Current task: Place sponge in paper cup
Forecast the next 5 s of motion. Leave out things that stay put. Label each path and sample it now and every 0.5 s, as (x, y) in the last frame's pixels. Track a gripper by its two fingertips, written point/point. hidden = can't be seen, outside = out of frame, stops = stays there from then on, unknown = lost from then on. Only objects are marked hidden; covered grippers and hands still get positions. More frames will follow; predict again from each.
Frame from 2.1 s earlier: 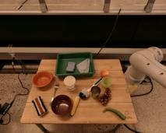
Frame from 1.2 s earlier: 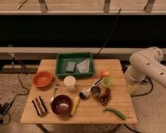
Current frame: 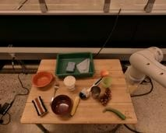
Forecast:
robot's right gripper: (127, 94)/(123, 79) (127, 94)/(123, 79) (119, 87)/(114, 73) (107, 73)/(101, 62) (95, 70)/(87, 60) (91, 69)/(82, 61) (85, 68)/(75, 61) (84, 68)/(74, 62) (86, 68)/(76, 61) (84, 66)/(73, 61) (77, 66)/(66, 62)

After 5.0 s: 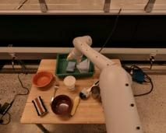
blue sponge: (71, 67) (71, 67) (71, 67) (71, 67) (71, 67) (72, 66) (71, 63) (67, 66) (66, 70) (67, 74) (69, 76)
robot's right gripper: (77, 66)/(66, 62) (76, 67)/(65, 64) (75, 69)/(64, 66) (75, 70)/(64, 68) (74, 70)/(66, 69) (72, 68)/(70, 68) (70, 65)/(69, 64) (66, 68)/(65, 68) (64, 71)/(63, 71) (65, 75)/(64, 76) (69, 78)/(66, 78)

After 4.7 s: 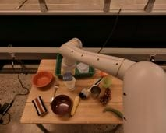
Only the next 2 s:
blue sponge: (68, 75) (70, 77) stops
robot's right gripper: (67, 76)/(66, 76) (72, 79)/(65, 79) (76, 79)/(60, 80) (77, 79)/(60, 80) (78, 75)/(61, 75)

